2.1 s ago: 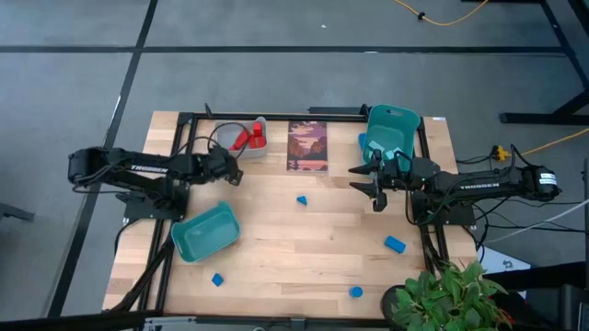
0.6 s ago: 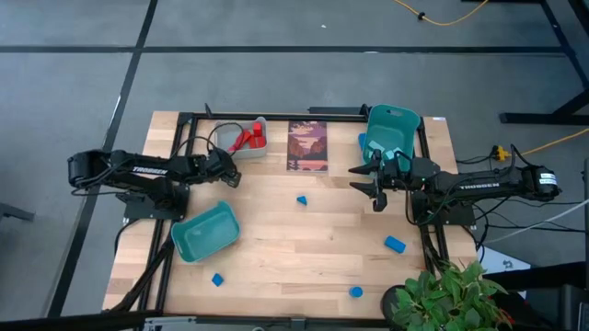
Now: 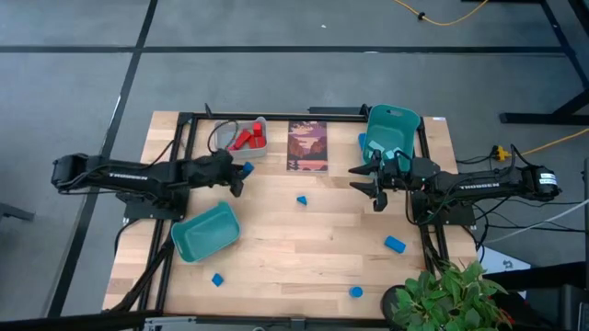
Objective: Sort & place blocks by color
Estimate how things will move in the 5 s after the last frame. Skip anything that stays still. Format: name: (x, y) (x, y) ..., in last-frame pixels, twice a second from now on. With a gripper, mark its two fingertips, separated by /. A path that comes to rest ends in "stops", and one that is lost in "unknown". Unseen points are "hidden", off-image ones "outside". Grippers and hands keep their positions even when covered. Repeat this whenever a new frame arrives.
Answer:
blue rectangular block: (247, 169) (255, 170) hidden hidden hidden hidden hidden hidden (213, 234) stops
robot's left gripper: (245, 168)/(248, 172) (257, 169)/(258, 176) (257, 192)/(257, 199) (221, 231)/(222, 238) (212, 231)/(214, 238) (212, 227)/(215, 233) (210, 227)/(214, 236) (227, 225)/(229, 237) (261, 195)/(260, 208) (265, 179)/(264, 191) (265, 179)/(264, 191)

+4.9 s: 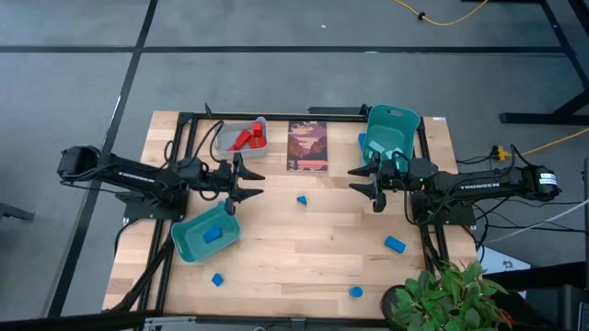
blue triangular block: (302, 200) (302, 200) (302, 200) (302, 200) (302, 200) (302, 200) (302, 200) (302, 192) (285, 183) (258, 176) (254, 195)
robot's left gripper: (265, 179)/(264, 191) (286, 183)/(286, 194) (309, 194)/(309, 204) (306, 198)/(305, 208) (308, 193)/(307, 204) (307, 193)/(306, 207) (307, 194)/(306, 206) (307, 195)/(307, 200) (289, 180)/(289, 185) (259, 173)/(259, 178) (260, 182)/(259, 188)

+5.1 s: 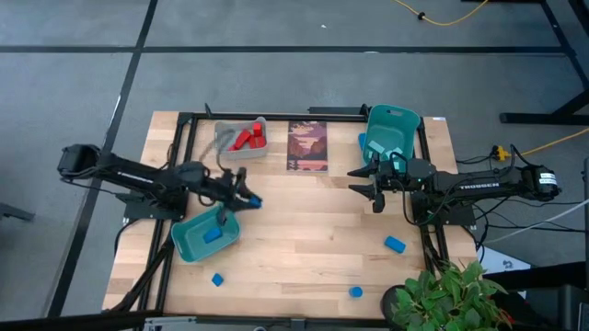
blue triangular block: (255, 201) hidden hidden hidden hidden (206, 248) stops
robot's left gripper: (262, 200)/(260, 205) (222, 226)/(222, 231) (210, 240)/(211, 245) (211, 235)/(212, 241) (211, 235)/(212, 245) (241, 207)/(241, 219) (262, 183)/(261, 194) (259, 178)/(258, 189) stops
robot's right gripper: (347, 186)/(347, 174) (347, 186)/(347, 174) (347, 186)/(347, 174) (347, 186)/(347, 174) (347, 186)/(347, 175) (347, 186)/(347, 175) (347, 186)/(347, 174) (347, 186)/(347, 174) (355, 208)/(356, 198) (387, 241)/(392, 233) (391, 248)/(396, 240)

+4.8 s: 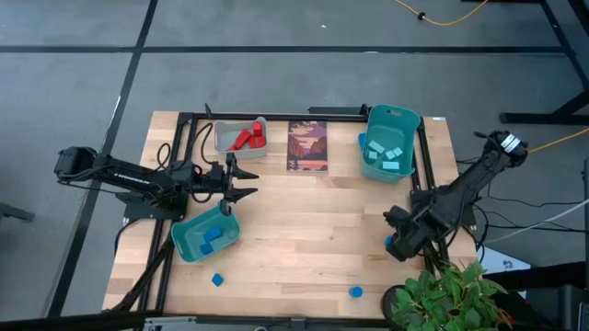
blue rectangular block: (395, 244) (394, 244) (393, 244) (393, 245) (393, 245) (392, 245) (367, 234) (336, 221) (314, 211) (283, 216) (249, 225)
robot's right gripper: (395, 241)/(401, 232) (392, 248)/(397, 240) (390, 249)/(395, 241) (390, 250)/(394, 241) (387, 251)/(389, 241) (391, 251)/(393, 242) (384, 251)/(385, 243) (333, 234)/(333, 226) (308, 219)/(306, 211) (292, 220)/(290, 211) (244, 236)/(241, 228)

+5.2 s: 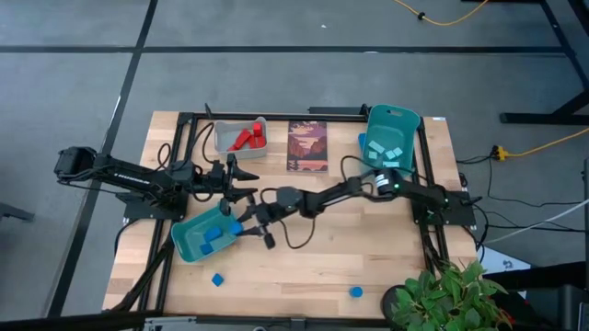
blue rectangular block: (236, 228) (226, 227) (216, 223) (211, 222) stops
robot's right gripper: (235, 235)/(232, 227) (226, 234)/(223, 226) (227, 236)/(220, 218) (239, 227)/(231, 214) (288, 215)/(284, 203) (303, 207)/(301, 193) (303, 205)/(301, 191) (299, 189)/(301, 177) (307, 226)/(305, 215) (345, 277)/(344, 263) (354, 292)/(355, 277)

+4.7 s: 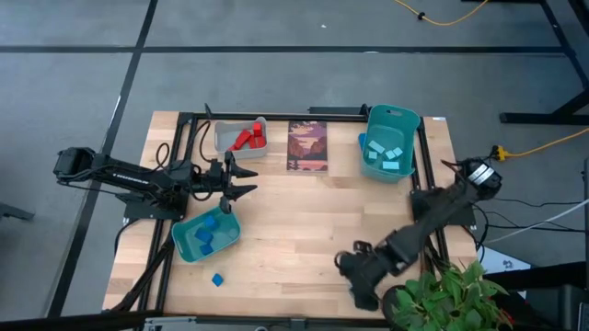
blue cylinder block: hidden hidden hidden hidden hidden hidden hidden (290, 230) (280, 207) (263, 200) (245, 213)
robot's right gripper: (351, 291)/(351, 276) (355, 294)/(356, 278) (358, 297)/(356, 281) (360, 299)/(357, 283) (360, 299)/(357, 284) (357, 300)/(355, 286) (354, 292)/(352, 283) (312, 251)/(311, 243) (280, 213)/(279, 204) (276, 197)/(275, 187) (259, 214)/(258, 206)

